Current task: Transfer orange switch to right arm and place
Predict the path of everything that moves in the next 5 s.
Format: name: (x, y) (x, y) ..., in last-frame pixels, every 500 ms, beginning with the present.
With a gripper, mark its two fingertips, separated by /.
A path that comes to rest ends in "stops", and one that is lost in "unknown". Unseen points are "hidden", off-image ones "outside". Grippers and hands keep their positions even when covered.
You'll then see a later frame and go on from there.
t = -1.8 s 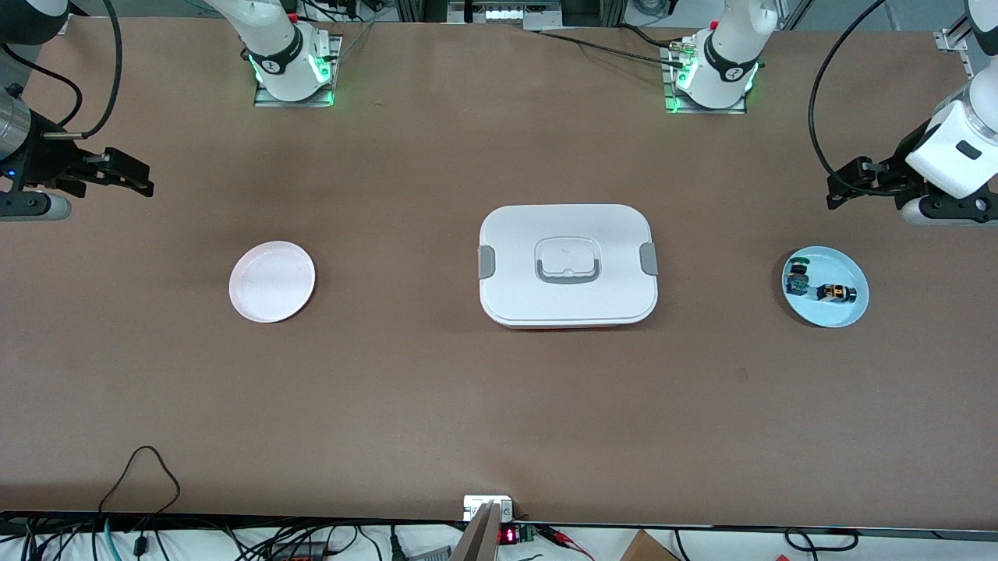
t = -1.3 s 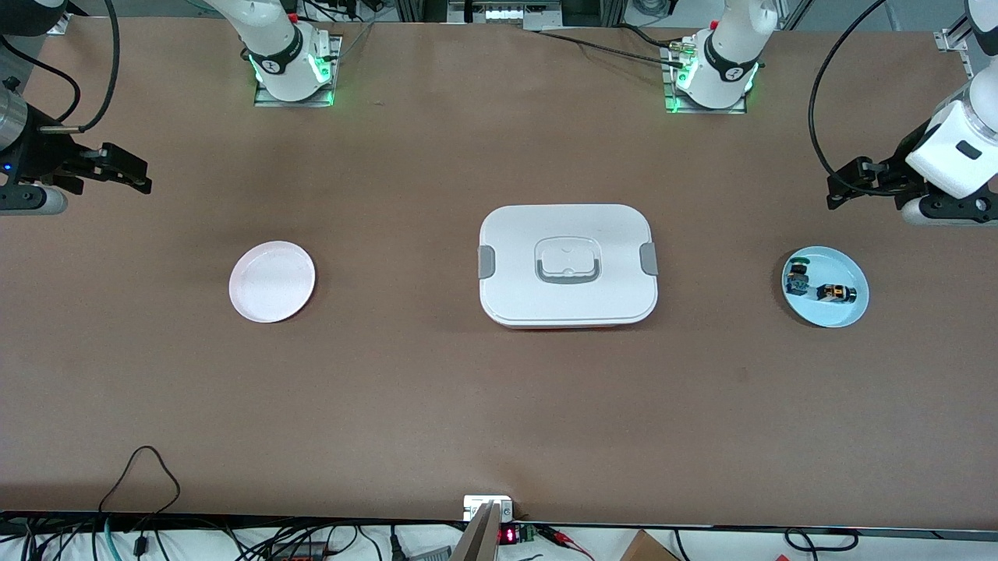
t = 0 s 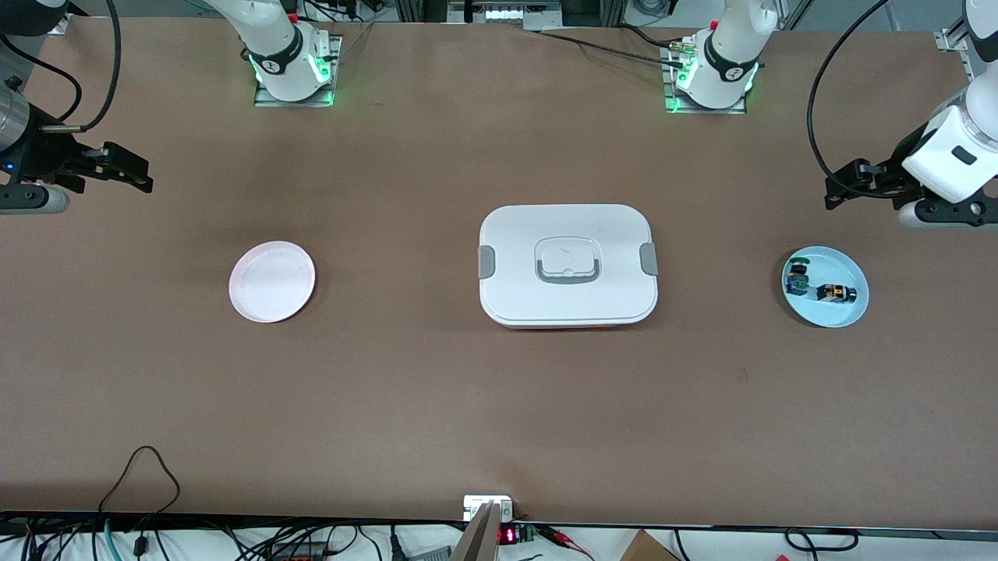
robot's left gripper: (828, 204)/(891, 205) (827, 205)/(888, 205) (837, 228)/(896, 226) (852, 246)/(904, 241) (856, 276)/(905, 278) (836, 294)/(881, 295) (827, 297)/(870, 299) (820, 295)/(862, 298) (816, 293)/(856, 295) (815, 294)/(852, 297) (817, 296)/(848, 298)

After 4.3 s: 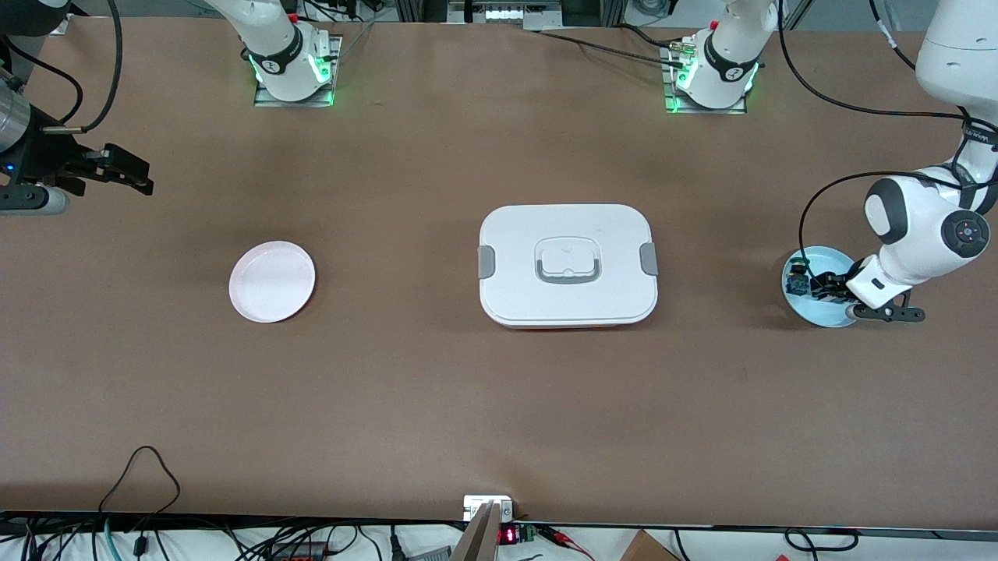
orange and black switch: (837, 293) (834, 290) (837, 290) (850, 283) (819, 269) (744, 254) (661, 246) (583, 242) (507, 229) (462, 221) (457, 222)
robot's left gripper: (815, 293)/(855, 296) (817, 295)/(848, 298) (823, 300)/(855, 302) (839, 289)/(873, 294) (818, 275)/(853, 284) (736, 248)/(756, 270) (644, 225)/(644, 263) (580, 217)/(571, 261) (488, 212)/(487, 256) (446, 200)/(450, 244) (444, 203)/(450, 247)
robot's right gripper: (87, 191)/(149, 191) (89, 191)/(152, 190) (100, 192)/(163, 189) (88, 191)/(152, 189) (101, 194)/(164, 191) (174, 199)/(232, 188) (265, 204)/(305, 186) (346, 193)/(361, 177) (377, 215)/(380, 210) (399, 230)/(397, 224) (434, 227)/(430, 219)

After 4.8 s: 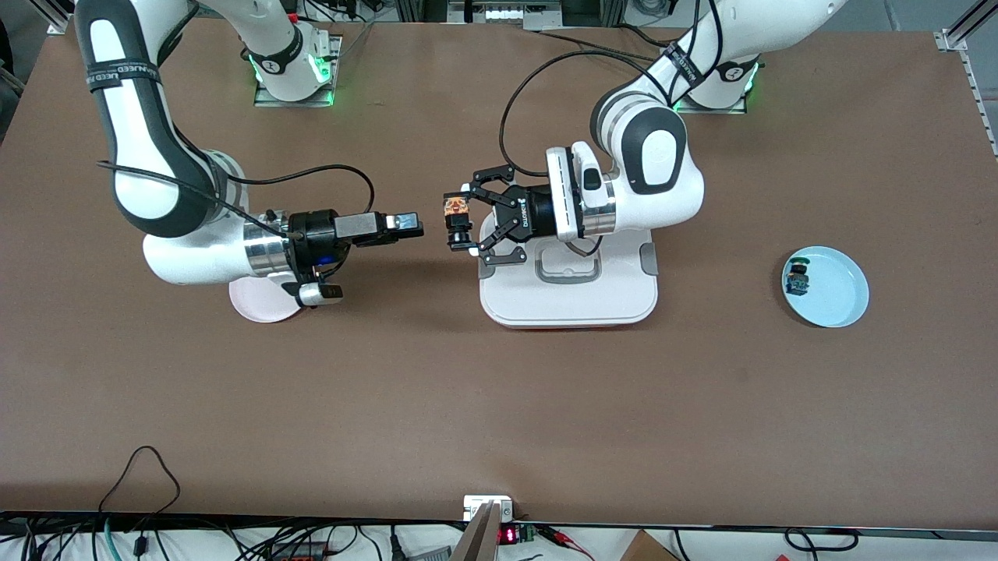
orange and black switch: (457, 221) (458, 222) (458, 223) (458, 223) (458, 223) (449, 229) (429, 237) (385, 238) (331, 232) (289, 232) (270, 243)
robot's left gripper: (444, 202)/(449, 246) (444, 203)/(450, 247) (444, 203)/(450, 247) (444, 204)/(450, 248) (445, 202)/(452, 250) (461, 202)/(469, 262) (536, 215)/(534, 274) (590, 212)/(582, 267) (634, 213)/(635, 263) (683, 209)/(705, 252) (708, 218)/(754, 244)
robot's right gripper: (425, 228)/(421, 221) (452, 220)/(448, 213) (464, 217)/(461, 210) (471, 214)/(470, 211) (471, 214)/(470, 211) (468, 217)/(468, 215) (444, 230)/(442, 227) (401, 232)/(401, 229) (337, 227)/(340, 222) (289, 226)/(295, 217) (244, 248)/(251, 235)

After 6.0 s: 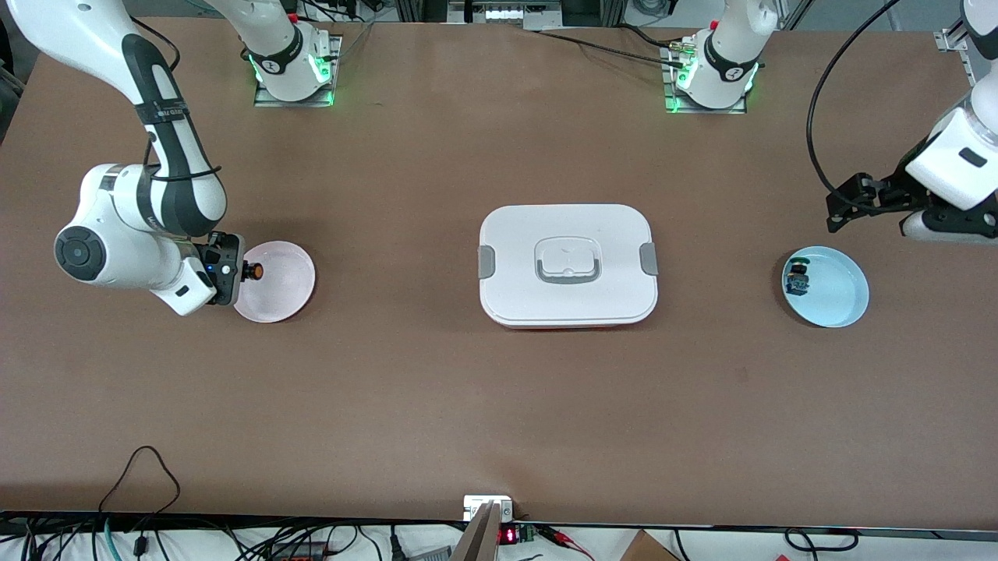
orange and black switch: (245, 271) (254, 275) (265, 276) stops
robot's left gripper: (830, 228)/(897, 231) (827, 207)/(891, 210) (835, 208)/(898, 210) (832, 206)/(896, 208) stops
robot's right gripper: (239, 280)/(241, 265) (247, 284)/(249, 269) (259, 287)/(262, 273) (263, 287)/(266, 271) (246, 301)/(254, 261) (211, 313)/(222, 267) (181, 312)/(207, 263) (186, 288)/(229, 255) (218, 244)/(268, 232) (177, 235)/(232, 228) (85, 221)/(148, 222)

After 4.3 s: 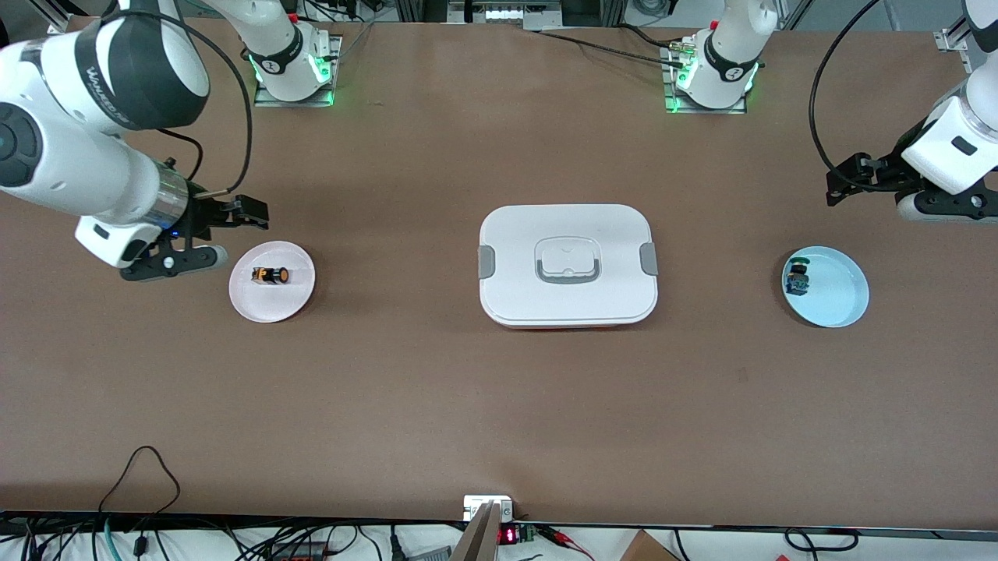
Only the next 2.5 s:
robot's right gripper: (211, 235)/(264, 226) (128, 237)/(188, 234) (65, 211)/(128, 214) (76, 215)/(135, 219) (62, 201)/(124, 203) (57, 195)/(119, 197)

